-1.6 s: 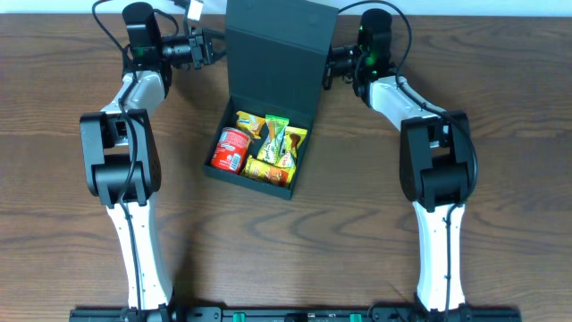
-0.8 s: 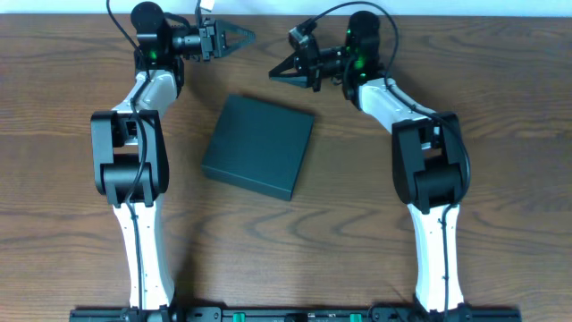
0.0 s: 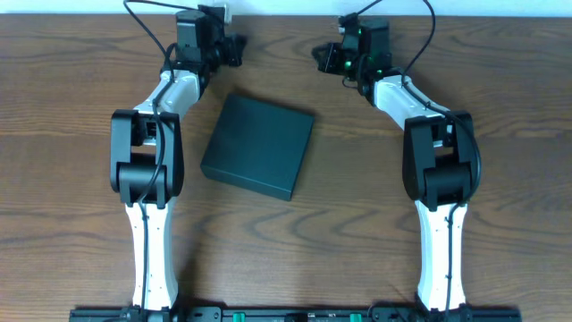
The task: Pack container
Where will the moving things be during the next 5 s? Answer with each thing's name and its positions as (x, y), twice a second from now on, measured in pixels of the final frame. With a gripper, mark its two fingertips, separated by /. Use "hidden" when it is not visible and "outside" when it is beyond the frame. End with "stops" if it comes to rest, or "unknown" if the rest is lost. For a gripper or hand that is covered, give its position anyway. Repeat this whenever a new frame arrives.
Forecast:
dark green box with hinged lid: (258, 147) (258, 147) (258, 147) (258, 147) (258, 147) (269, 139) (282, 129) (296, 121) (306, 117) stops
left gripper: (246, 39)/(246, 42) (219, 67)/(219, 70) (192, 95)/(192, 97) (190, 119)/(190, 122) (206, 127)/(205, 130) (222, 124)/(221, 126) (236, 119)/(235, 121) (250, 114)/(249, 117) (260, 112)/(259, 115) (251, 120)/(251, 122) (207, 155)/(208, 158)
right gripper: (313, 54)/(313, 51) (325, 77)/(325, 75) (336, 101)/(336, 98) (328, 118)/(328, 116) (315, 127)/(315, 124) (321, 119)/(321, 116) (331, 107)/(331, 104) (341, 97)/(341, 94) (350, 95)/(350, 92) (358, 101)/(359, 99) (399, 135)/(401, 133)

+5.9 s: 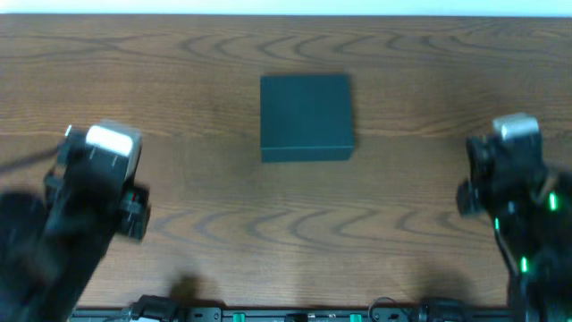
left gripper: (128, 219)/(132, 221) (155, 210)/(160, 211) (183, 200)/(188, 201) (197, 197)/(203, 198) (208, 196)/(214, 197) (212, 190)/(218, 192) (216, 184)/(221, 187) (211, 182)/(231, 197) (204, 183)/(243, 212) stops
right gripper: (471, 195)/(476, 193) (452, 189)/(458, 188) (434, 184)/(440, 182) (414, 185)/(420, 184) (394, 189)/(400, 188) (386, 185)/(399, 182) (378, 182)/(397, 177) (369, 190)/(402, 179) (362, 203)/(409, 186) stops

